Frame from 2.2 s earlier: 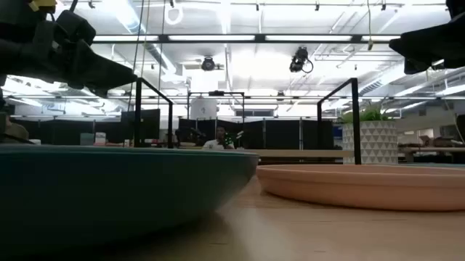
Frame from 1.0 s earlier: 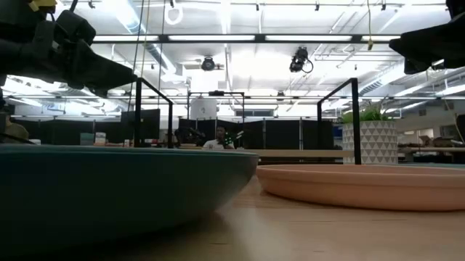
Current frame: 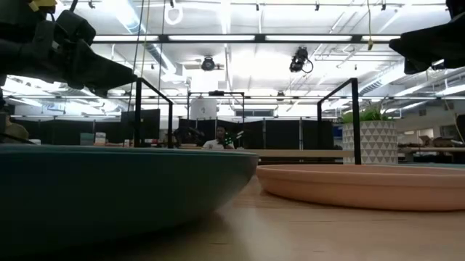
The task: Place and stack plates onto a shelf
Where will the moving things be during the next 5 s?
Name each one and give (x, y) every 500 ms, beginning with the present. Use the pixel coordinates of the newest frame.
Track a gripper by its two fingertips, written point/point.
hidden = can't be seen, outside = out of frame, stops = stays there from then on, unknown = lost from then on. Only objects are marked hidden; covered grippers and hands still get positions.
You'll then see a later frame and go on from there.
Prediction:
robot's left gripper: (137, 79)/(132, 73) (137, 79)/(132, 73) (138, 67)/(134, 57) (139, 58)/(135, 48) (126, 21)/(115, 12) (125, 19)/(114, 9) (133, 23)/(125, 12) (136, 20)/(128, 10) stops
robot's right gripper: (400, 39)/(391, 43) (400, 39)/(391, 43) (399, 22)/(390, 29) (397, 7)/(388, 17) (387, 9)/(378, 17) (361, 40)/(353, 46) (358, 62)/(343, 71) outside/(413, 135) outside outside outside

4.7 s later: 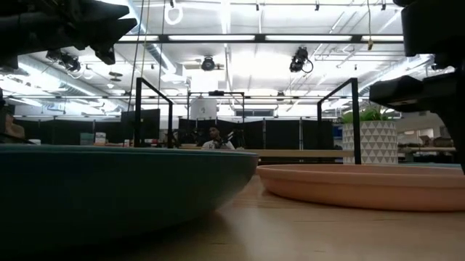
peach plate: (380, 186) (373, 175) (312, 91) (291, 106) (290, 130) (292, 142) stops
robot's left gripper: (136, 20)/(129, 10) (136, 21)/(129, 10) (137, 25)/(129, 14) (137, 26)/(129, 13) (137, 33)/(130, 20) (137, 33)/(130, 20) (137, 33)/(130, 20) (137, 31)/(130, 19) (136, 20)/(128, 9) (141, 3)/outside (126, 40)/(118, 27)
robot's right gripper: outside outside (378, 82)/(376, 82) (317, 106)/(316, 106) (299, 135)/(299, 134) (298, 145)/(298, 145) (296, 134)/(294, 132) (270, 117)/(261, 114) (268, 131)/(262, 126) (278, 126)/(274, 120) (284, 96)/(281, 91)

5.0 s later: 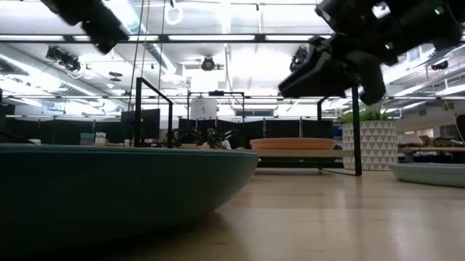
red plate: hidden hidden hidden hidden hidden (189, 139) (217, 94) (214, 100) (199, 123) (195, 133) (196, 138)
robot's left gripper: (126, 40)/(118, 27) (121, 56)/(114, 44) (129, 118)/(113, 118) (119, 160)/(92, 169) (116, 169)/(112, 170) (128, 133)/(128, 133) (187, 45)/(187, 45) (201, 98)/(201, 98) (186, 123)/(186, 123) (185, 125)/(184, 126) (201, 102)/(199, 103)
robot's right gripper: (284, 96)/(281, 91) (302, 101)/(299, 96) (300, 95)/(296, 89) (301, 94)/(296, 89) (303, 100)/(299, 96) (304, 102)/(299, 98) (308, 110)/(303, 105) stops

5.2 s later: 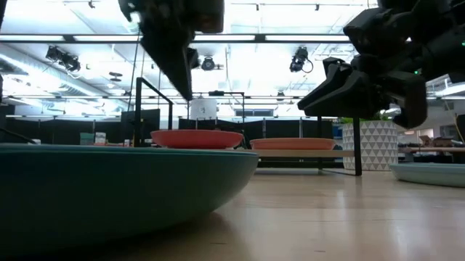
pale pink plate: hidden hidden hidden hidden hidden hidden hidden (113, 85) (156, 88) (228, 94) (275, 108)
robot's left gripper: (189, 100)/(187, 97) (103, 101)/(98, 102) (82, 95)/(81, 94) (87, 134)/(87, 135) (91, 152)/(89, 156) (86, 157)/(86, 157) (86, 120)/(86, 120) (118, 85)/(118, 85) (178, 55)/(178, 55) (237, 80)/(237, 80) (256, 109)/(255, 109)
robot's right gripper: (303, 112)/(298, 107) (295, 104)/(290, 100) (291, 101)/(286, 96) (292, 99)/(286, 95) (302, 103)/(294, 101) (310, 105)/(302, 102) (310, 105)/(302, 102) (309, 103)/(301, 101) (310, 110)/(303, 108) (324, 114)/(315, 111) (368, 109)/(351, 107)

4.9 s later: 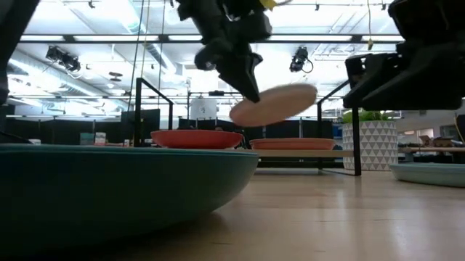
pale pink plate: (273, 105) (285, 117) (296, 116) (295, 127) (290, 135) (288, 137) stops
robot's left gripper: (258, 102)/(258, 102) (265, 112)/(265, 112) (275, 116)/(274, 116) (270, 131)/(270, 132) (267, 138)/(266, 139) (268, 136)/(264, 138) (296, 125)/(295, 126) (296, 111)/(296, 114) (230, 111)/(227, 103) (171, 129)/(162, 122) (188, 145)/(179, 140)
robot's right gripper: (361, 107)/(345, 105) (377, 106)/(360, 106) (383, 101)/(366, 102) (387, 98)/(370, 100) (384, 101)/(368, 102) (383, 102)/(368, 103) (380, 104)/(365, 104) (380, 105)/(365, 104) (353, 108)/(342, 103) (318, 111)/(311, 105) (308, 104)/(300, 99)

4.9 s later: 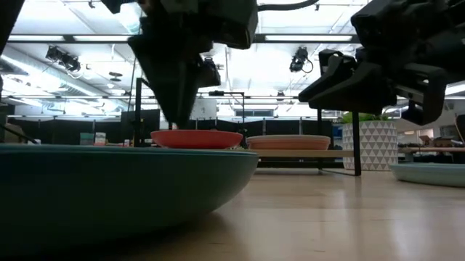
dark teal plate: (109, 193) (109, 193) (100, 87) (177, 77) (220, 80) (210, 102) (201, 124) (197, 133) stops
robot's left gripper: (181, 130)/(172, 124) (171, 173)/(164, 169) (169, 135)/(169, 135) (219, 89)/(219, 89) (220, 94)/(220, 94) (208, 116)/(208, 116) (203, 123)/(203, 123) (222, 108)/(221, 107) (204, 97)/(201, 92) (205, 74)/(198, 66) (125, 89)/(114, 83)
robot's right gripper: (309, 104)/(300, 99) (309, 106)/(301, 102) (312, 111)/(303, 108) (321, 117)/(311, 117) (313, 117)/(303, 117) (313, 113)/(303, 114) (319, 114)/(308, 115) (316, 126)/(307, 125) (306, 126)/(299, 121) (302, 116)/(295, 109) (299, 106)/(292, 99)

